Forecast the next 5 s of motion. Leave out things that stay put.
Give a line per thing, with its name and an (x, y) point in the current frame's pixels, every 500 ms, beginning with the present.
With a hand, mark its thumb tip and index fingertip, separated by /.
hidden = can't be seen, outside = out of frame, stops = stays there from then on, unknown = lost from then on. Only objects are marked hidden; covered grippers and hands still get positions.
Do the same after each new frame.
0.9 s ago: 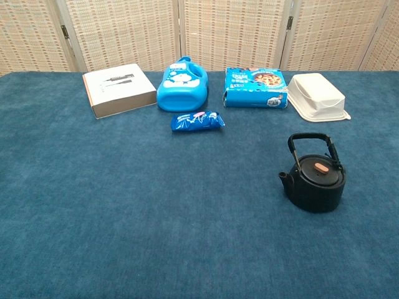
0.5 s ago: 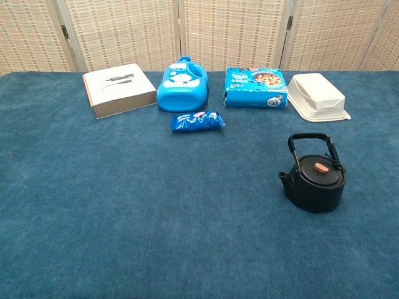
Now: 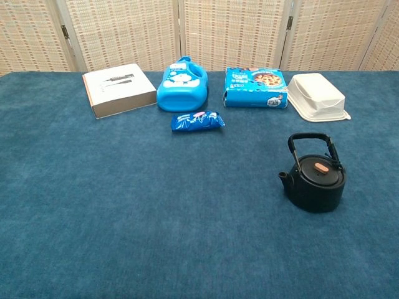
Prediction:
black kettle: (314, 178) (314, 178) (314, 178) (315, 178) (316, 179) (319, 183) (320, 187) (316, 182) (305, 169) (297, 159) (297, 159)
right robot hand: outside (398, 131)/(363, 88) (353, 144)/(318, 105) (326, 152)/(291, 114) (337, 161)/(298, 117) (370, 179)/(323, 121) (371, 200)/(320, 132) (356, 202)/(305, 135) (340, 179)/(297, 120) (336, 172)/(294, 115) (345, 178)/(305, 138)

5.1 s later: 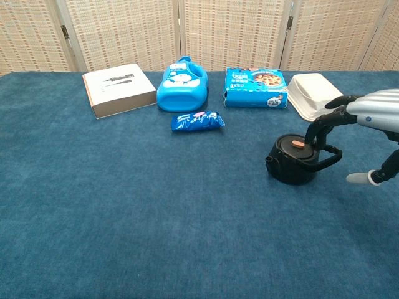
black kettle: (297, 159) (297, 159) (297, 159) (297, 159) (297, 159) (299, 161) (298, 162) (304, 169) (319, 182) (325, 180) (337, 170)
right robot hand: (346, 179)/(307, 143) (338, 180)/(310, 156) (338, 185)/(318, 166) (338, 192)/(326, 173) (338, 200)/(327, 183) (332, 199)/(326, 186) (325, 193)/(331, 178) (324, 191)/(335, 164) (324, 182)/(346, 148) (333, 180)/(362, 136) (335, 168)/(378, 126)

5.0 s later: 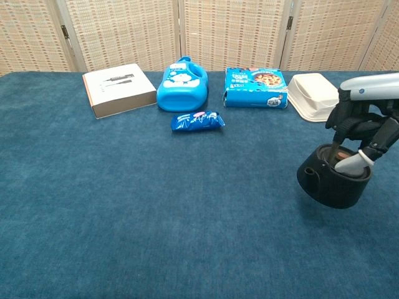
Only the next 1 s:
black kettle: (337, 170) (349, 168) (343, 158)
right robot hand: (335, 168)/(378, 126) (339, 151)/(388, 123) (338, 133)/(387, 120)

